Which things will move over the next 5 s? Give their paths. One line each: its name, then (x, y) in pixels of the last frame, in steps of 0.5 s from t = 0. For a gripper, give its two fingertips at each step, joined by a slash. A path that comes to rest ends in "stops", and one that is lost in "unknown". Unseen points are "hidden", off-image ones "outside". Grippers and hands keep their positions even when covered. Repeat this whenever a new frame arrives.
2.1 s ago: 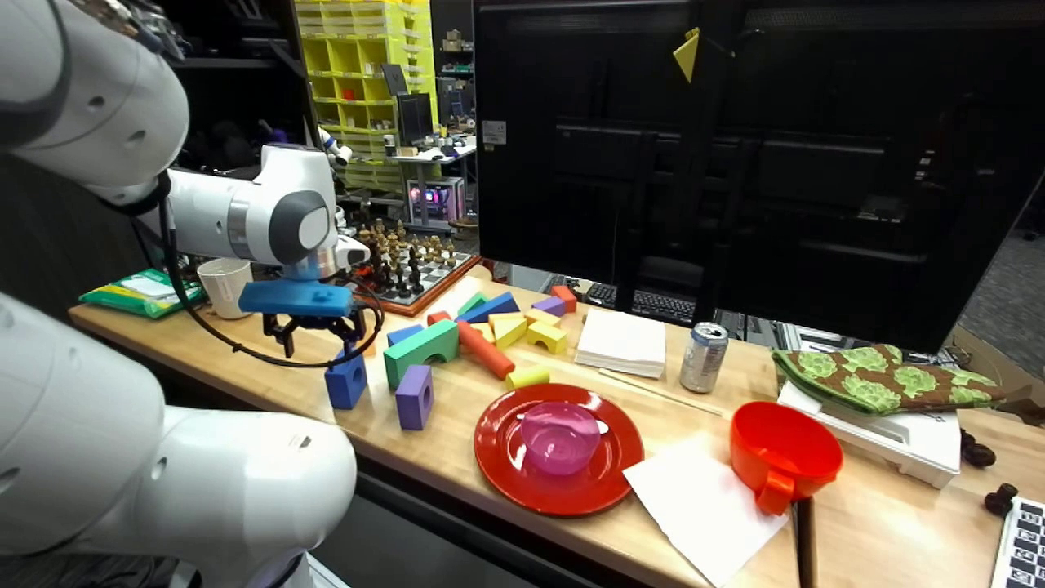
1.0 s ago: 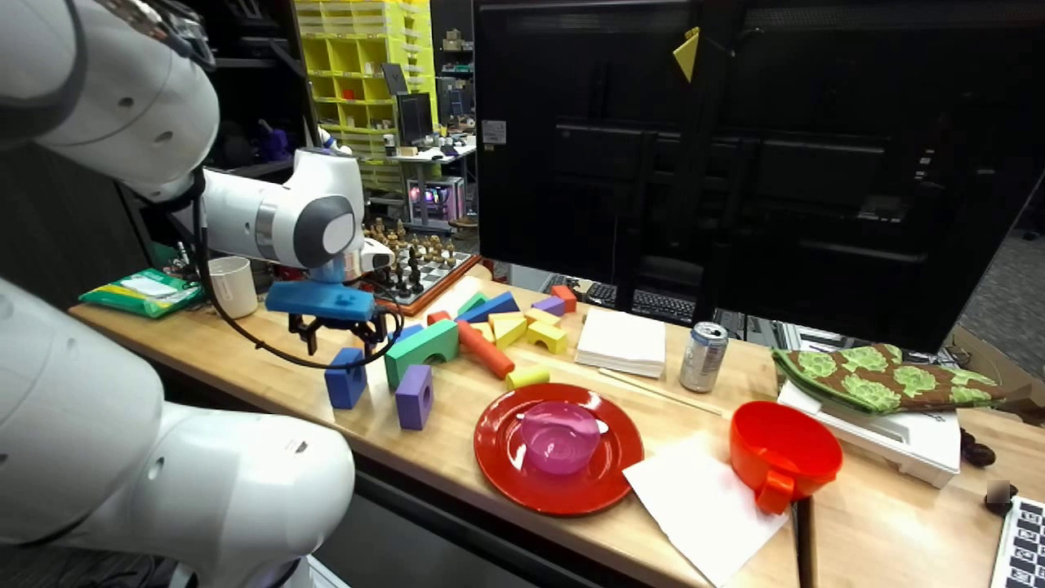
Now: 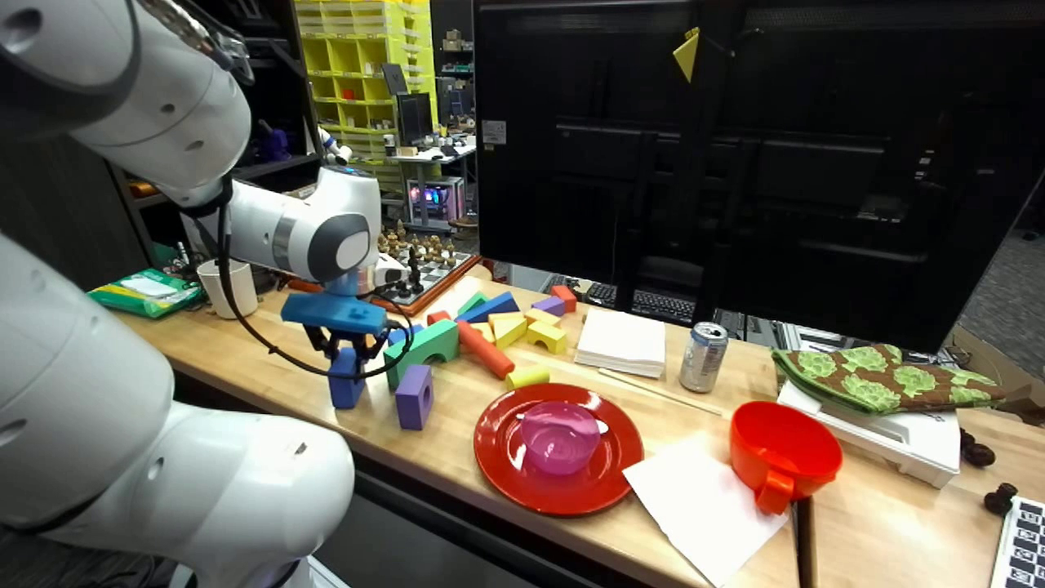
blue block with round hole: (346, 379) (326, 369) (278, 341) (272, 301) (290, 275) (322, 271) (334, 275) (331, 275) (335, 283) (345, 288) (360, 289)
gripper: (358, 374)/(337, 371) (342, 366)/(321, 363) (288, 335)/(266, 332) (278, 291)/(255, 286) (302, 271)/(280, 266) (341, 266)/(321, 259) (351, 276)/(332, 268) (341, 269)/(325, 259) (346, 285)/(332, 273) (353, 298)/(340, 285) (375, 303)/(362, 292)

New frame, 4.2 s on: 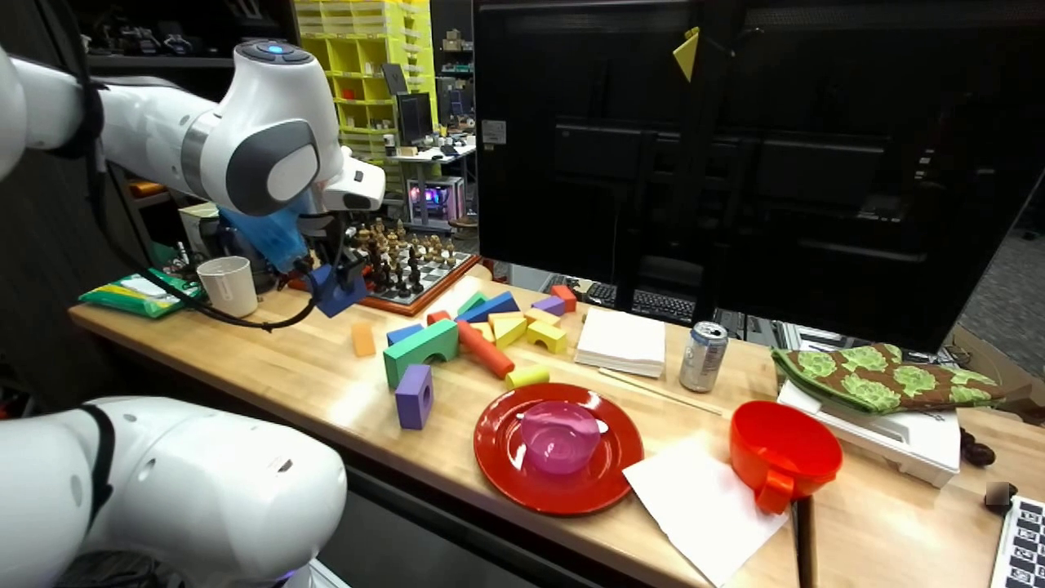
blue block with round hole: (336, 287) (351, 289) (366, 290) (377, 288) (381, 285) (388, 288) (400, 295) (410, 305) (415, 311) stops
gripper: (348, 288)/(334, 275) (360, 303)/(347, 290) (382, 300)/(369, 288) (387, 287)/(374, 278) (392, 282)/(378, 274) (397, 287)/(384, 280) (409, 295)/(396, 288) (419, 303)/(407, 296) (428, 311)/(416, 303) (434, 316)/(415, 304) (435, 314)/(405, 295)

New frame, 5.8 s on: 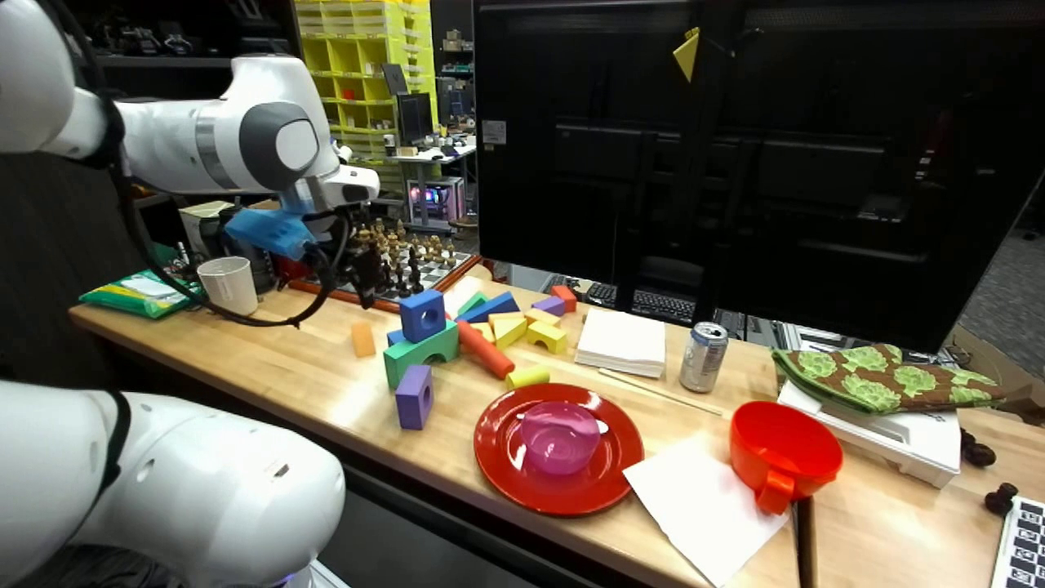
gripper: (368, 308)/(333, 294) (344, 325)/(297, 317) (348, 326)/(301, 320) (365, 329)/(319, 328) (386, 336)/(340, 337) (410, 336)/(362, 340) (423, 345)/(374, 349) (433, 357)/(384, 360) (440, 367)/(391, 369) (441, 373)/(393, 374) (433, 380)/(405, 381)

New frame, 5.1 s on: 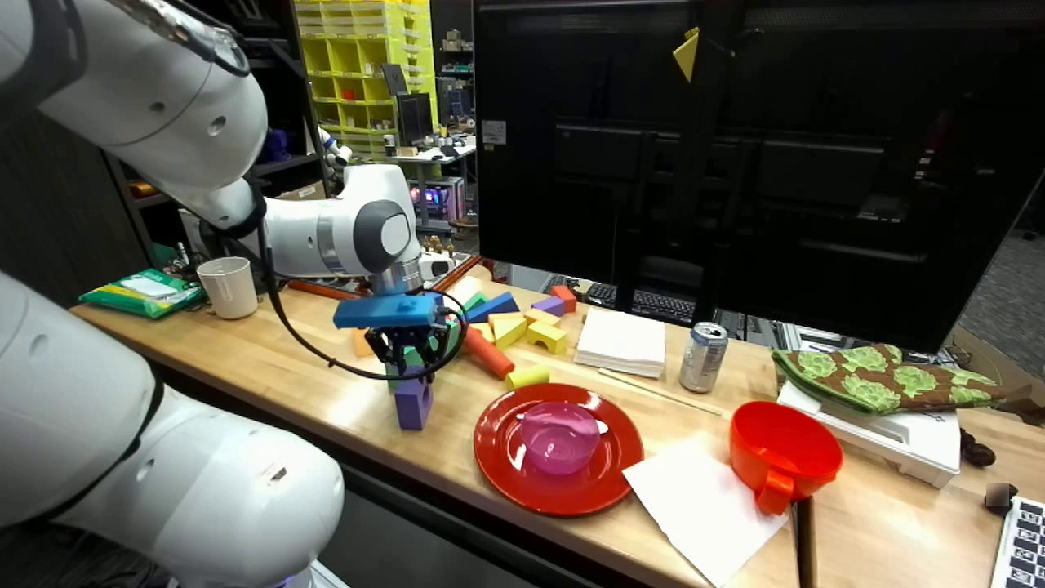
purple block with round hole: (415, 397) (413, 396) (392, 390) (358, 376) (325, 363) (314, 354) (305, 327) (303, 302) (315, 285) (319, 273) (323, 259)
gripper: (431, 381)/(407, 382) (429, 382)/(408, 383) (411, 376)/(389, 376) (362, 355)/(339, 355) (347, 346)/(325, 345) (339, 343)/(319, 340) (322, 313)/(303, 307) (323, 292)/(307, 285) (338, 275)/(323, 268) (339, 261)/(324, 255) (342, 244)/(326, 240)

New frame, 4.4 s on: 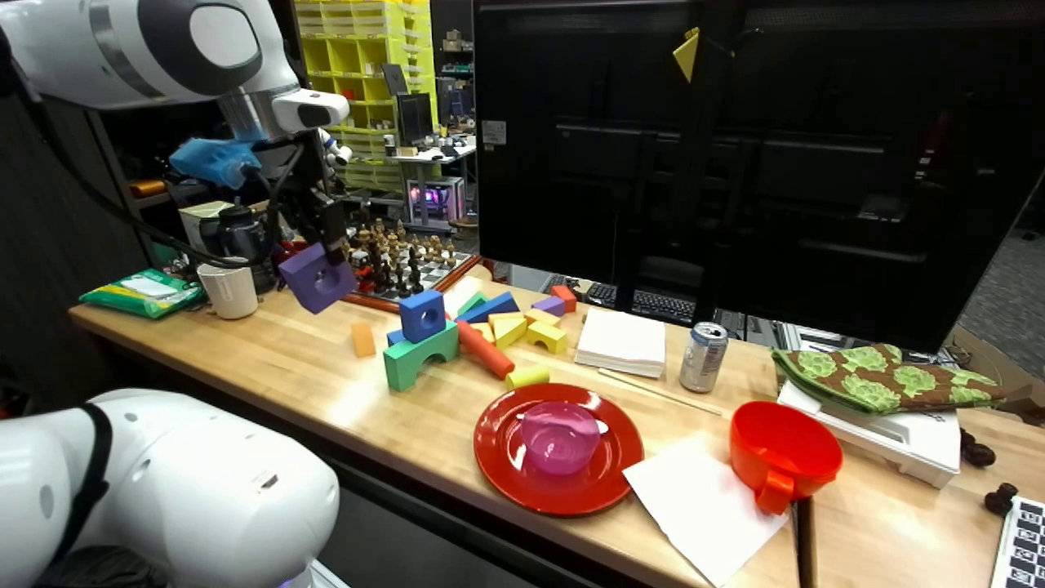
purple block with round hole: (318, 276) (322, 262) (330, 248) (343, 244) (344, 246) (334, 271) (336, 264) (343, 256) (351, 253) (360, 248) (372, 244)
gripper: (339, 265)/(324, 259) (340, 247)/(325, 242) (351, 235)/(335, 232) (364, 232)/(347, 228) (364, 230)/(349, 225) (352, 262)/(338, 257) (355, 255)/(341, 250) (364, 246)/(350, 241) (371, 243)/(357, 238) (379, 239)/(364, 235) (393, 235)/(378, 231)

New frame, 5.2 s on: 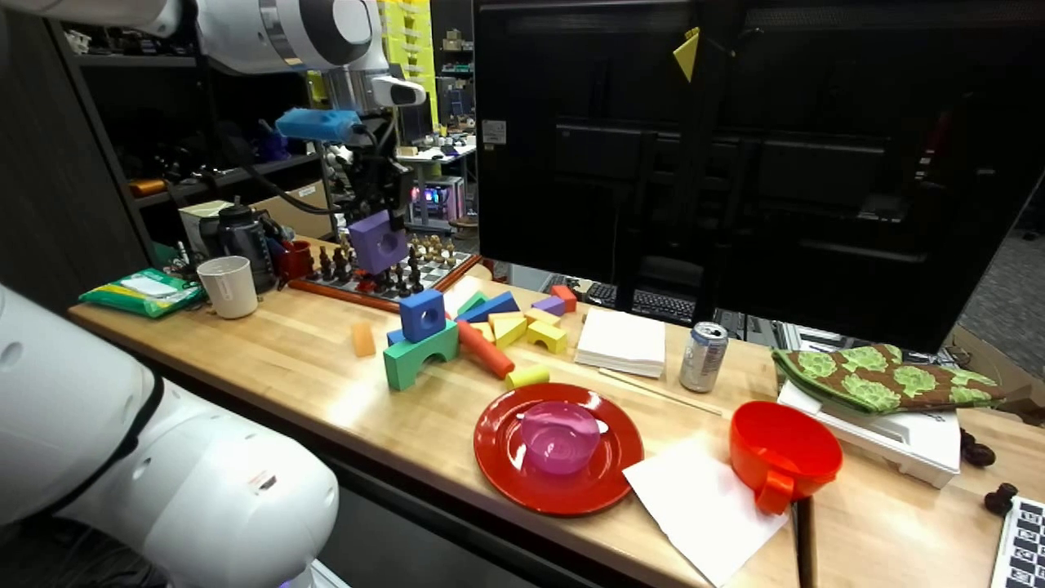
purple block with round hole: (377, 242) (389, 240) (397, 242) (403, 250) (409, 261) (414, 271) stops
gripper: (399, 233)/(383, 229) (409, 230)/(394, 226) (417, 234)/(401, 230) (422, 243)/(407, 239) (428, 254)/(413, 249) (432, 266)/(418, 261) (434, 269)/(418, 263) (442, 267)/(411, 256) (432, 263)/(400, 251) (381, 262)/(351, 251) (335, 301)/(309, 287)

